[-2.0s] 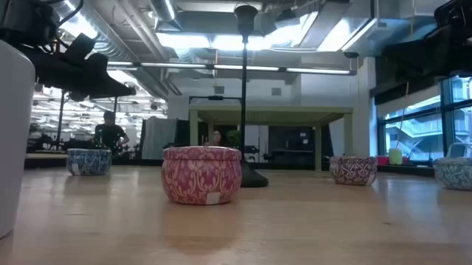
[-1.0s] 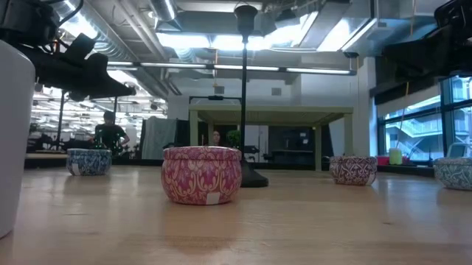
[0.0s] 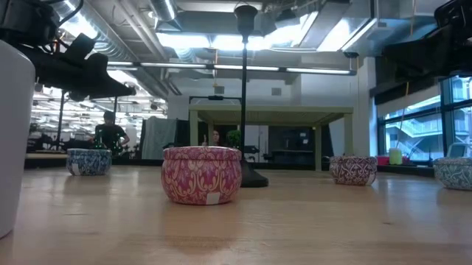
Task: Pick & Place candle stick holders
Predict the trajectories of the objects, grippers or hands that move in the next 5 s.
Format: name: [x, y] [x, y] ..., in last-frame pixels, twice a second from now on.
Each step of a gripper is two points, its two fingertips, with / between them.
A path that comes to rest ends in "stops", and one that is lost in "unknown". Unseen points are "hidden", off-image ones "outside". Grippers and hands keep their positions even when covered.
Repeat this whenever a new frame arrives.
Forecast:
robot's left gripper: [131, 94]/[132, 94] [131, 94]/[132, 94] [131, 94]/[132, 94] [131, 94]/[132, 94] [131, 94]/[132, 94] [132, 84]/[133, 84] [135, 82]/[136, 80] stops
robot's right gripper: [383, 51]/[382, 52] [383, 51]/[382, 52] [383, 51]/[382, 52] [383, 51]/[382, 52] [383, 49]/[382, 50] [385, 36]/[383, 37] outside/[443, 1] outside outside outside outside

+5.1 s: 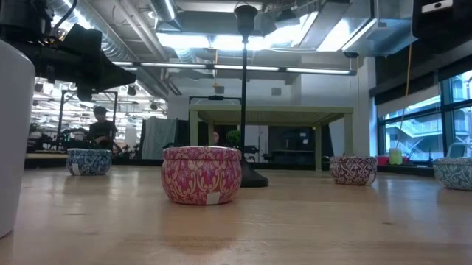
black candlestick holder: hidden hidden hidden hidden hidden [375, 29] [344, 22] [326, 37] [312, 63] [307, 75] [307, 75]
robot's left gripper: [136, 81]/[137, 79] [136, 81]/[137, 79] [136, 82]/[137, 81] [135, 84]/[136, 83] [135, 84]/[136, 83] [135, 84]/[136, 83] [136, 44]/[136, 42] outside outside stops
robot's right gripper: outside outside outside outside outside outside outside outside [296, 38]/[299, 40] [295, 47]/[297, 50] [296, 48]/[300, 51]

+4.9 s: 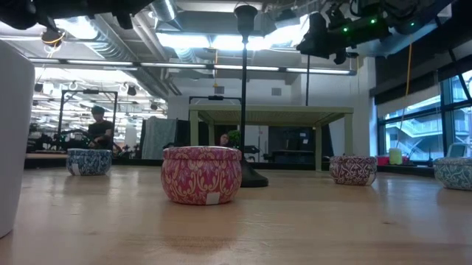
robot's right gripper: [296, 48]/[300, 51] [294, 47]/[300, 51] [299, 30]/[305, 37] outside outside outside outside outside outside outside outside

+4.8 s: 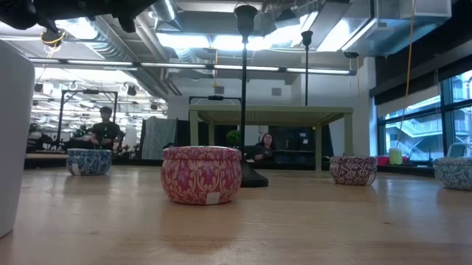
black candlestick holder: hidden [350, 15] [324, 12] [326, 25] [328, 37] [329, 45] [330, 48] [331, 52] [330, 53] [330, 55] [330, 57]
robot's right gripper: outside outside outside outside [313, 13]/[314, 15] [313, 13]/[314, 15] [314, 21]/[315, 22] [315, 26]/[317, 27] [315, 32]/[316, 33] [305, 45]/[306, 46] [304, 47]/[304, 47]

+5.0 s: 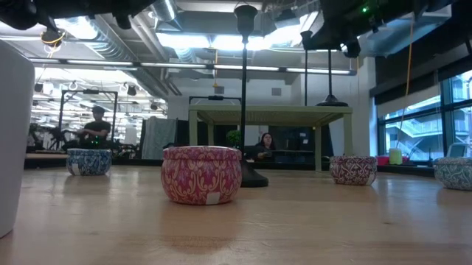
black candlestick holder: [330, 57] [328, 56] [327, 55] [324, 55] [318, 56] [316, 58] [312, 59] [311, 58] [315, 56] [321, 53] [323, 52]
robot's left gripper: outside outside [194, 3]/outside [193, 5]/[195, 1] [193, 8]/[195, 4] stops
robot's right gripper: [304, 47]/[304, 47] [304, 47]/[304, 48] [302, 44]/[302, 44] [294, 42]/[294, 42] [287, 36]/[287, 36] [285, 42]/[285, 42] [284, 41]/[286, 44] [289, 29]/[292, 34] outside/[313, 5] outside/[310, 2] [305, 0]/[305, 6]

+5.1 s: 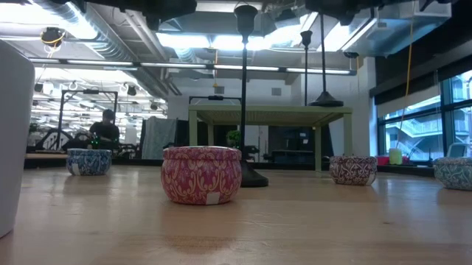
black candlestick holder: [244, 96] [244, 96] [244, 96] [244, 96] [244, 96] [244, 96] [244, 96] [244, 96] [243, 92] [238, 72] [253, 35]
robot's left gripper: [196, 10]/[197, 6] [196, 10]/[197, 6] [196, 10]/[197, 6] [196, 12]/[197, 8] outside outside outside outside [194, 0]/outside outside outside
robot's right gripper: [304, 1]/[305, 6] [303, 6]/[304, 11] outside/[306, 4] outside outside outside [271, 30]/[265, 48] [222, 48]/[225, 62] [224, 59]/[226, 63] [224, 33]/[224, 34] outside

